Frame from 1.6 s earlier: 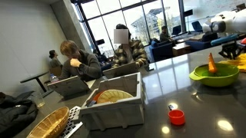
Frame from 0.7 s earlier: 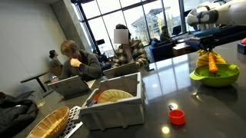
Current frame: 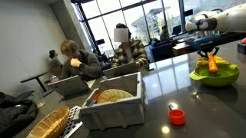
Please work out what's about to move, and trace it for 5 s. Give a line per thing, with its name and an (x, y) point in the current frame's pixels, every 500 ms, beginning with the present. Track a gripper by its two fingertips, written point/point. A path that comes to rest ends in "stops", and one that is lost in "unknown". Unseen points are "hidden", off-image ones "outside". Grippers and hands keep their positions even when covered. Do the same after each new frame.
yellow knitted cloth: (212, 63) (220, 63) (228, 63) (234, 64) (227, 63) (219, 63) (222, 63) (231, 64) (235, 65) (228, 63) (222, 61)
gripper: (211, 62)/(209, 62) (216, 66)/(214, 67) (228, 66)/(225, 66) (236, 66)/(233, 66) (228, 65)/(225, 66) (217, 64)/(215, 65) (223, 67)/(220, 67) (236, 66)/(234, 66) (241, 65)/(239, 66) (227, 63)/(225, 64) (220, 62)/(218, 62)

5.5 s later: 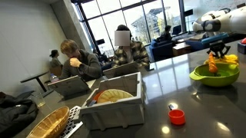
yellow knitted cloth: (223, 61) (227, 60) (228, 56) (233, 53) (237, 47) (241, 40) (241, 38) (244, 28) (235, 12) (227, 1) (226, 1)
gripper: (222, 61)/(220, 62) (227, 58)/(225, 59) (229, 50)/(226, 50) (234, 46)/(232, 46) (244, 37)/(241, 38) (244, 31)/(243, 31) (244, 32)/(243, 32) outside outside outside outside

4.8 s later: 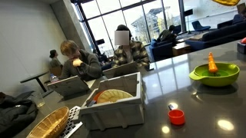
yellow knitted cloth: (226, 1) hidden hidden hidden hidden hidden hidden hidden hidden (146, 4) (146, 18)

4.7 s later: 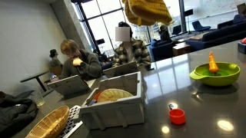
yellow knitted cloth: (147, 8) (146, 23) (145, 38) (151, 53) (171, 66) (173, 68) (172, 72) (172, 75) (172, 79) (173, 81) (175, 84)
gripper: outside outside (137, 10)/(134, 7) (144, 45)/(141, 44) (166, 56)/(164, 56) (168, 58)/(165, 58) (165, 64)/(162, 64) (169, 68)/(166, 69) (169, 69)/(166, 69) (158, 66)/(155, 67) (158, 67)/(155, 67)

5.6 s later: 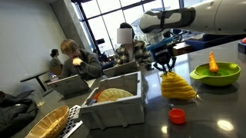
yellow knitted cloth: (177, 87) (184, 85) stops
gripper: (171, 77)/(169, 78) (179, 77)/(177, 77) stops

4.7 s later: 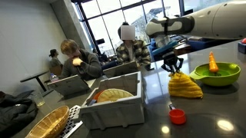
gripper: (179, 77)/(177, 78) (179, 77)/(177, 78) (179, 77)/(177, 78) (179, 77)/(177, 78) (179, 77)/(177, 78) (179, 77)/(177, 78) (181, 75)/(174, 77) (180, 55)/(166, 61) (184, 53)/(169, 59) (185, 53)/(169, 60) (179, 47)/(164, 53)

